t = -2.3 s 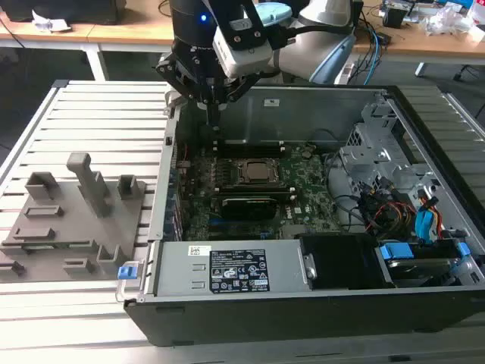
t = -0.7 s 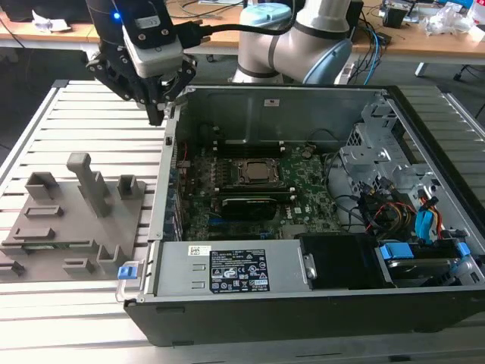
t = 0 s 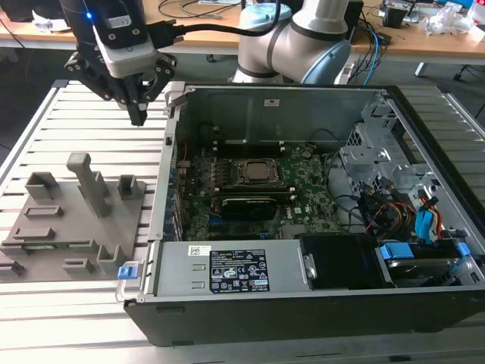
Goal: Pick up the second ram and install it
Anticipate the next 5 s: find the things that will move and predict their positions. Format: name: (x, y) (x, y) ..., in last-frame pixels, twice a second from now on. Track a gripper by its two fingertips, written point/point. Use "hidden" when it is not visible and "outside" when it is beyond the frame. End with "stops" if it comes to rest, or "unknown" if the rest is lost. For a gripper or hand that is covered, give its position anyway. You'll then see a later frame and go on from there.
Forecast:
black two-finger robot gripper: (135, 124)/(141, 124) (124, 124)/(130, 124) (111, 124)/(117, 124) (104, 124)/(110, 124) (95, 125)/(101, 125) (84, 125)/(90, 125) (75, 125)/(81, 125) (67, 125)/(73, 125) (55, 126)/(61, 126) (43, 127)/(49, 127) (31, 129)/(38, 129)

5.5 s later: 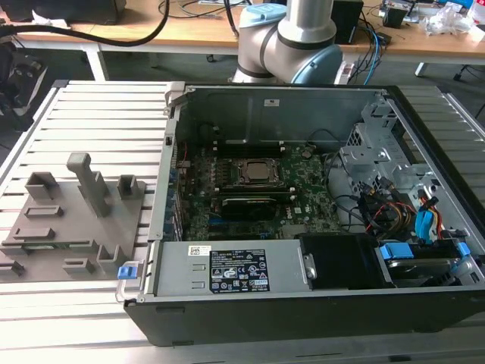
black two-finger robot gripper: (20, 130)/(26, 130) (12, 133)/(18, 133) (5, 136)/(11, 136) (4, 137)/(10, 137) (2, 142)/(8, 142) (0, 148)/(5, 148) (0, 152)/(2, 151) stops

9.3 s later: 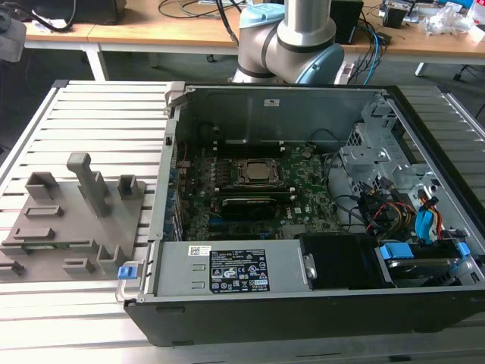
black two-finger robot gripper: (0, 155)/(2, 152) (0, 155)/(2, 151) (0, 155)/(2, 151) (0, 155)/(2, 150) (0, 155)/(3, 150) (0, 156)/(3, 149) (0, 157)/(3, 149) (0, 157)/(4, 149) (0, 160)/(5, 148) (0, 164)/(8, 148) (0, 168)/(10, 150)

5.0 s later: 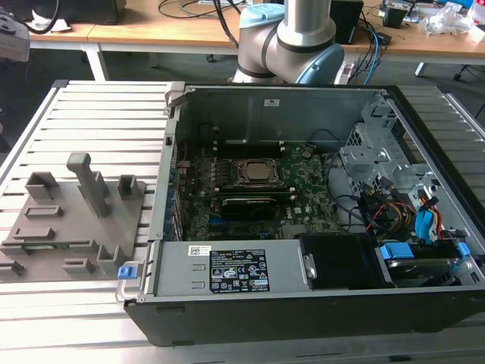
black two-finger robot gripper: (0, 168)/(10, 150) (2, 172)/(13, 155) (5, 176)/(16, 159) (7, 180)/(18, 163) (9, 183)/(20, 166) (12, 187)/(22, 170) (13, 189)/(24, 172) (15, 192)/(25, 175) (18, 195)/(28, 178) (19, 197)/(30, 181) (22, 201)/(32, 184)

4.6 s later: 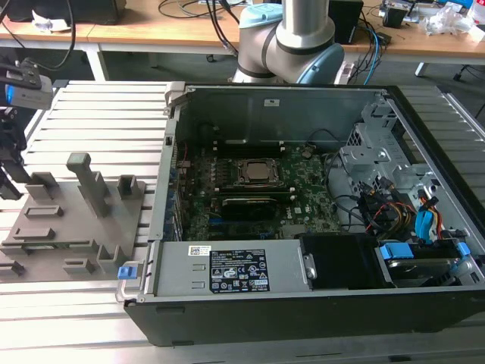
black two-finger robot gripper: (20, 198)/(30, 181) (23, 202)/(32, 185) (25, 205)/(34, 188) (27, 209)/(36, 192) (29, 212)/(38, 195) (31, 214)/(39, 197) (32, 217)/(41, 200) (34, 219)/(43, 202) (41, 236)/(49, 220) (47, 246)/(54, 230) (50, 249)/(57, 234)

